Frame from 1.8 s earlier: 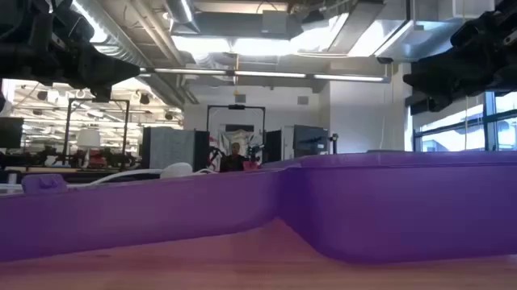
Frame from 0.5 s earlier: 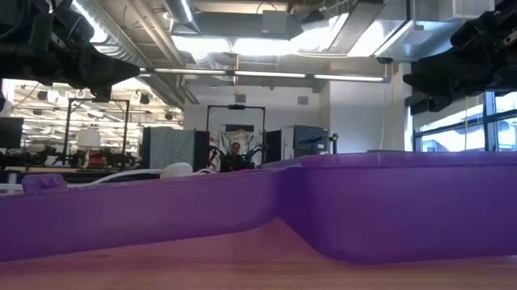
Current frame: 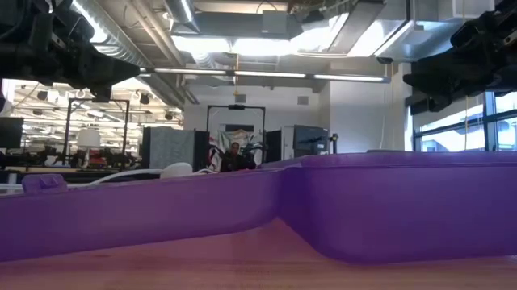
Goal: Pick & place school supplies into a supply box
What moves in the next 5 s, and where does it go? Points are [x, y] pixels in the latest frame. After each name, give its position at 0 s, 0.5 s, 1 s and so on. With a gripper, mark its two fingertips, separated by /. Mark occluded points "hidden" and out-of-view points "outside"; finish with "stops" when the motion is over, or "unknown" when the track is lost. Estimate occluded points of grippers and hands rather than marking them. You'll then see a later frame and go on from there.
robot's right gripper: [419, 61]/[405, 76] [419, 61]/[405, 76] [420, 57]/[405, 73] [408, 74]/[406, 86] [437, 128]/[444, 131] [447, 150]/[458, 150] [409, 166]/[417, 166] [412, 183]/[418, 182] [434, 186]/[439, 184] [438, 196]/[444, 195] [438, 195]/[441, 195]

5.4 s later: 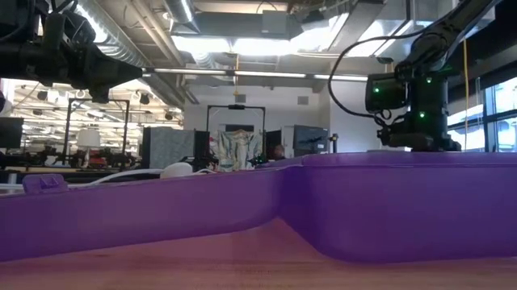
gray marker with black cap: hidden hidden [347, 107] [359, 98] hidden hidden hidden hidden hidden hidden hidden
robot's right gripper: [427, 190]/[429, 189] [387, 164]/[389, 166] [366, 84]/[368, 90] [365, 105]/[369, 113] [378, 167]/[382, 171] [385, 203]/[390, 204] [396, 203]/[408, 206] [457, 111]/[464, 114] outside outside outside

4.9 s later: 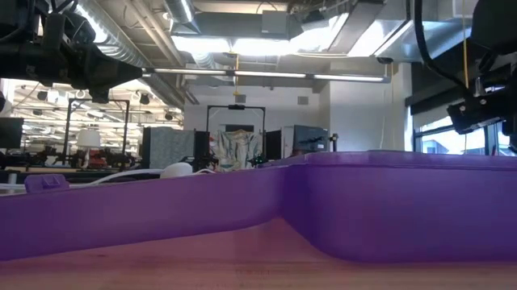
purple plastic supply box: [285, 206] [285, 206] [285, 206] [285, 206] [285, 206] [285, 206] [285, 206] [288, 207] [301, 209] stops
light blue pen: hidden hidden hidden hidden hidden [497, 127] [389, 60] [355, 144] hidden hidden hidden
robot's right gripper: outside outside outside outside outside [461, 107]/[460, 111] [316, 32]/[318, 39] [304, 134]/[307, 138] [307, 156]/[310, 160] [314, 146]/[319, 157] [445, 117]/[453, 119]

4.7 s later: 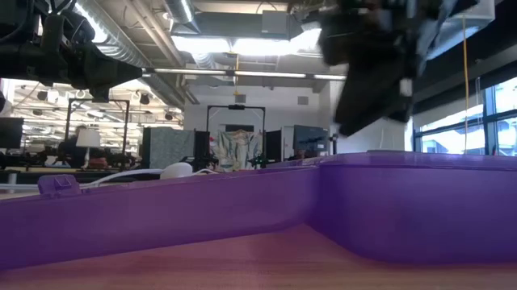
robot's right gripper: [346, 115]/[351, 125] [475, 121]/[484, 120] [461, 126]/[466, 125] [426, 127]/[429, 128] [421, 131]/[430, 130] [433, 170]/[437, 168] [426, 175]/[430, 173] [426, 176]/[430, 174] [432, 183]/[435, 181] [426, 194]/[431, 192] [427, 193]/[430, 192]

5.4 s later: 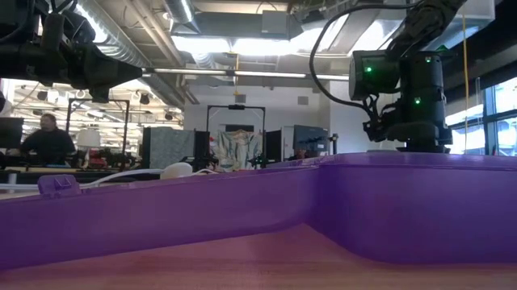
robot's right gripper: [428, 193]/[431, 192] [433, 195]/[438, 194] [451, 194]/[455, 192] [463, 193]/[465, 189] [444, 194]/[448, 190] [436, 193]/[446, 189] [423, 193]/[434, 189] [431, 202]/[437, 200] [433, 200]/[436, 199] [445, 184]/[448, 183] [361, 88]/[364, 94]

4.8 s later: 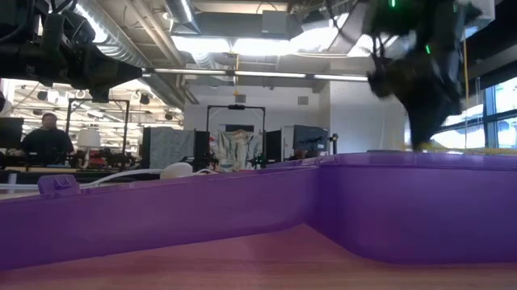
yellow ruler: [457, 150] [378, 152] hidden hidden hidden hidden hidden hidden hidden hidden hidden
robot's left gripper: [142, 74]/[142, 74] [142, 74]/[142, 74] [142, 74]/[142, 74] [142, 74]/[142, 74] [142, 74]/[142, 73] [142, 73]/[142, 73] [144, 69]/[142, 66] [145, 62]/[138, 51] [145, 74]/[139, 61] [146, 103]/[147, 98] [147, 98]/[149, 91]
robot's right gripper: [410, 139]/[413, 141] [324, 79]/[327, 88] [320, 176]/[325, 182] [337, 177]/[343, 189] [335, 92]/[340, 121] [344, 61]/[339, 81] [366, 66]/[357, 84] [357, 66]/[351, 80] [361, 75]/[354, 88] stops

